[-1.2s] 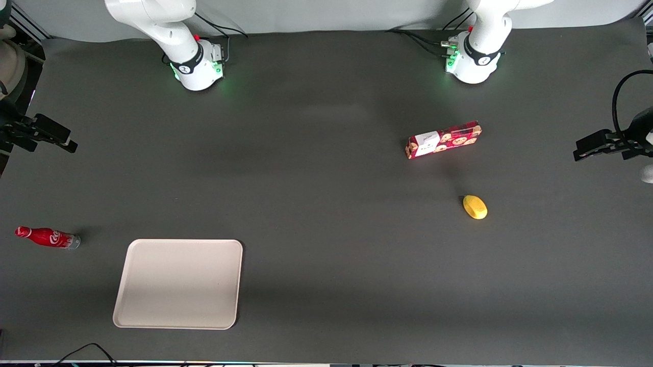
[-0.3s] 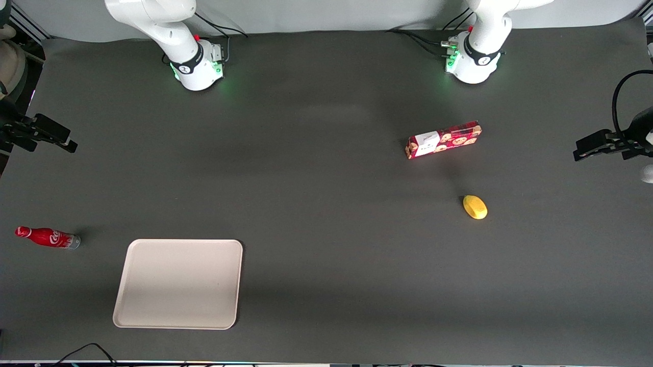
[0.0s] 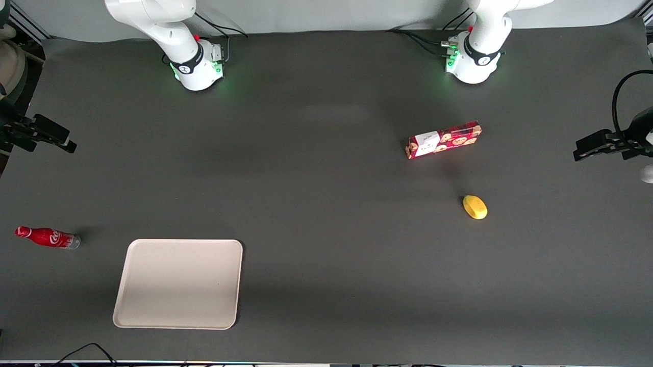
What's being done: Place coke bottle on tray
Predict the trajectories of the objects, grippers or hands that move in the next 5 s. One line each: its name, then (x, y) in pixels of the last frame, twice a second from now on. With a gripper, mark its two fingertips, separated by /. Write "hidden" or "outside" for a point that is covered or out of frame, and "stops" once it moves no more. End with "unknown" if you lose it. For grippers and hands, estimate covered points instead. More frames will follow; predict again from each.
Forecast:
gripper: (38, 148)/(74, 149) (18, 146)/(53, 151) outside/(8, 157) outside/(12, 185) outside/(16, 209) (6, 207)/(28, 219) (12, 213)/(34, 226) (15, 218)/(35, 231) (6, 224)/(27, 237) (14, 224)/(34, 237) (24, 229)/(36, 237)

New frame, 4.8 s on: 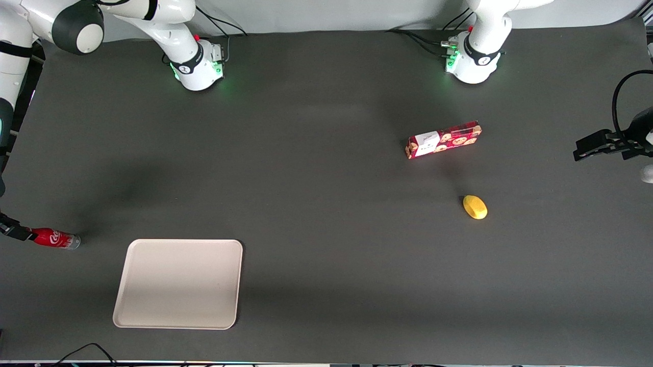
red coke bottle: (49, 238) (36, 229) (22, 221) (19, 211) (35, 204) (65, 224) (96, 243) (121, 259) stops
gripper: (18, 226)/(36, 238) (28, 232)/(35, 237) (23, 231)/(30, 235) outside (8, 198)/(17, 203) (73, 236)/(81, 242) (93, 250)/(101, 256) (101, 254)/(108, 260) (95, 253)/(111, 266) (91, 251)/(111, 269) (52, 213)/(77, 230)

